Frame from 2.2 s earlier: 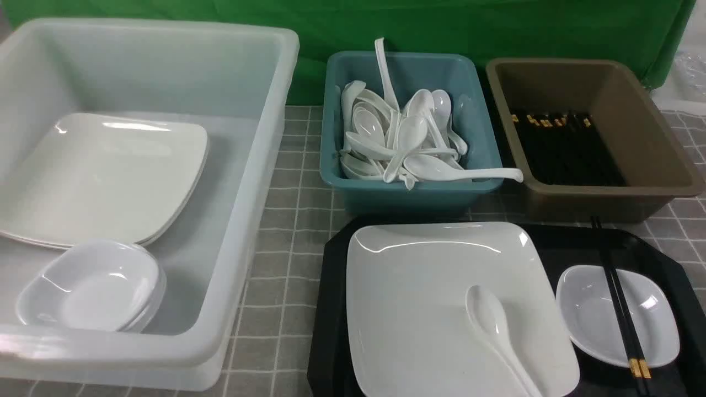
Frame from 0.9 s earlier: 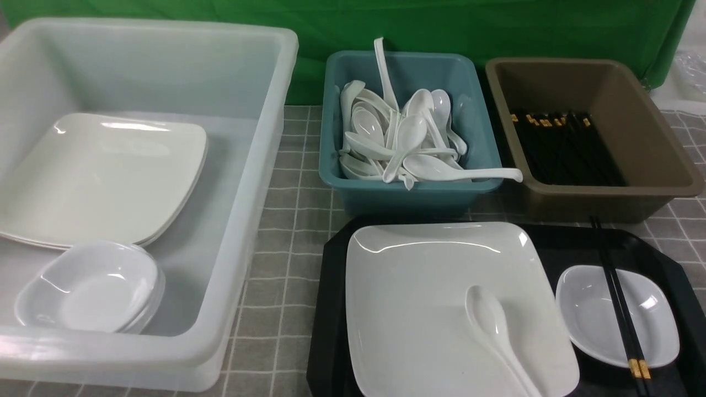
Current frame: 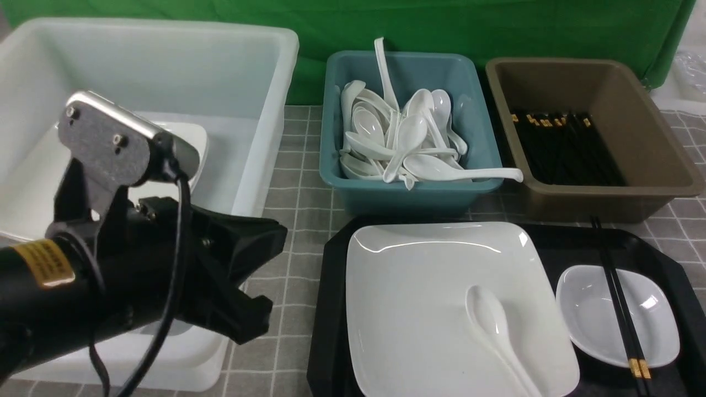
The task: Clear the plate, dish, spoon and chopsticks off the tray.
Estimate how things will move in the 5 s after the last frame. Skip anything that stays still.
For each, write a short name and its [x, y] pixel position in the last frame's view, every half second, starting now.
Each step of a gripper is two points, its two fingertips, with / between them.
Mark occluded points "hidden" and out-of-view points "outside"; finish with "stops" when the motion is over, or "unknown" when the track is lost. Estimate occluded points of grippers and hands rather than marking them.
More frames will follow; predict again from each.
black chopsticks with gold bands: [622, 310] [622, 310] [628, 313] [633, 316] [611, 273] [573, 167] [572, 127] [571, 151] stops
small white dish: [617, 315] [617, 315] [618, 316] [619, 316] [620, 316] [620, 316] [620, 316] [621, 317] [622, 318] [422, 275] [221, 233]
robot's left gripper: [275, 234]/[276, 235] [256, 257]/[257, 257] [229, 247]/[230, 248] [227, 262]/[228, 263] [227, 248]/[229, 250] [201, 140]/[204, 141] [205, 156]/[207, 158] [205, 165]/[207, 166] [208, 175]/[210, 177] [208, 178]/[211, 180] [11, 169]/[14, 171]
robot's right gripper: outside outside [632, 304]/[670, 302] [604, 319]/[632, 318] [626, 342]/[636, 339] [570, 81]/[580, 80] [573, 103]/[612, 104] [615, 329]/[642, 301] [591, 368]/[610, 330] [604, 329]/[608, 322] [401, 160]/[405, 154]

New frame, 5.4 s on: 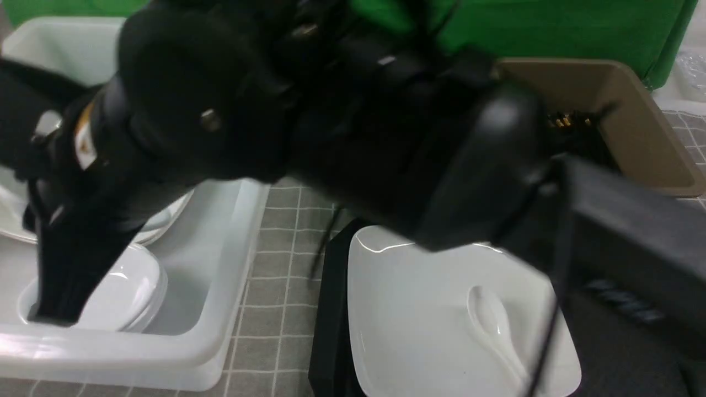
small white dish: [61, 198] [77, 240] [93, 282] [85, 282] [84, 282] [84, 282] [84, 282] [84, 282] [84, 282] hidden [84, 282]
white soup spoon: [500, 336] hidden hidden [500, 336] [500, 336] [501, 337] [508, 338] [479, 218] [450, 119] [443, 118] [443, 118]
robot's left gripper: outside outside outside outside [191, 221]/[193, 222] [266, 223]/[268, 225] [266, 225]/[268, 227] [269, 203]/[271, 205] [285, 247]/[286, 249] [389, 385]/[389, 389] [396, 367]/outside
robot's right gripper: [60, 233]/[63, 225] [74, 282]/[76, 275] [85, 313]/[95, 275] [174, 154]/[188, 126] [563, 314]/[591, 299] [498, 373]/[533, 363] [506, 370]/[521, 362] [462, 79]/[479, 77] [493, 117]/[517, 110] [595, 300]/[608, 291] [689, 369]/[704, 356]

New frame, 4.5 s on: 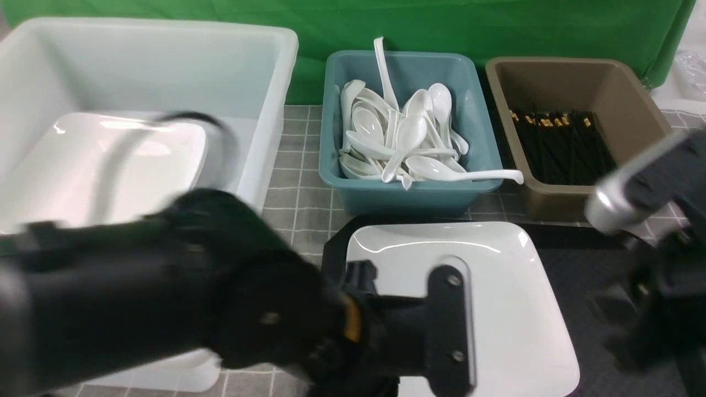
large white square plate: [458, 312] [458, 312] [458, 312] [469, 329] [452, 298] [276, 93] [69, 122] [85, 157] [90, 167] [97, 173] [100, 171]
robot's left gripper: [389, 385]/[389, 389] [396, 367]/outside [391, 380]/outside [401, 383]/outside [429, 380]/[428, 385] [147, 90]/[149, 95] [87, 128]/[89, 131] [123, 177]/[125, 180] [134, 201]/[139, 210] [124, 148]/[163, 183] [100, 95]/[101, 96]
robot's right gripper: [595, 300]/[608, 291] [689, 369]/[704, 356] [704, 392]/outside outside outside outside [659, 138]/[662, 136] [637, 198]/[640, 196] [635, 210]/[638, 208] [629, 216]/[632, 214] [632, 231]/[636, 229]

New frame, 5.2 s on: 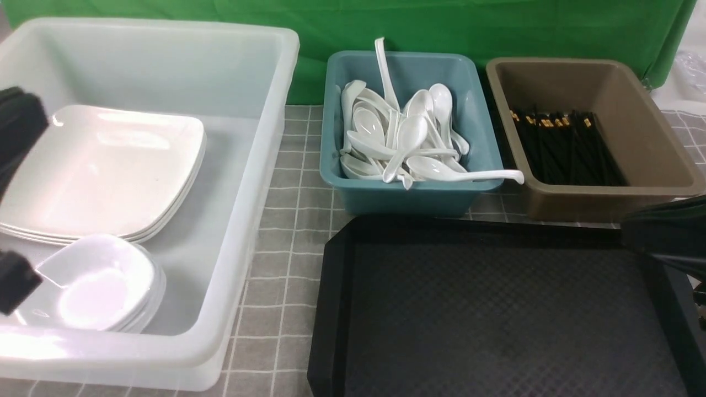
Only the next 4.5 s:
robot's left gripper: [28, 109]/[30, 110] [35, 150]/[37, 151] [36, 151]/[38, 151] [39, 154]/[41, 154] [41, 155]/[42, 156] [42, 156]/[43, 156] outside outside stops
robot's right gripper: [632, 231]/[636, 229] [619, 241]/[626, 235] outside outside outside outside outside outside stops

